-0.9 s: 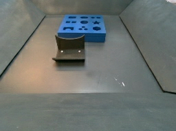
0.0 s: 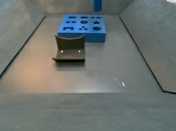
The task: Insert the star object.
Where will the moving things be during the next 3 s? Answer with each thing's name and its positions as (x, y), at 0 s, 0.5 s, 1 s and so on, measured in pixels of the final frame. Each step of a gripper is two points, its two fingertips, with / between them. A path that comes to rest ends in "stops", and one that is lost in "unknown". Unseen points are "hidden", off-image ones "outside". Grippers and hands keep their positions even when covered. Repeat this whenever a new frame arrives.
blue star-shaped peg: (98, 1) (98, 10) (98, 12) (97, 13) (97, 13) (98, 17) (100, 20)
blue board with shaped holes: (82, 28) (82, 28) (82, 28) (82, 28) (82, 28) (84, 28) (87, 28)
robot gripper: outside (93, 8)/(103, 7) (93, 10)/(103, 10) (93, 11)/(103, 10) (92, 12)/(102, 11) (94, 16)/(103, 14) (96, 20)/(105, 18)

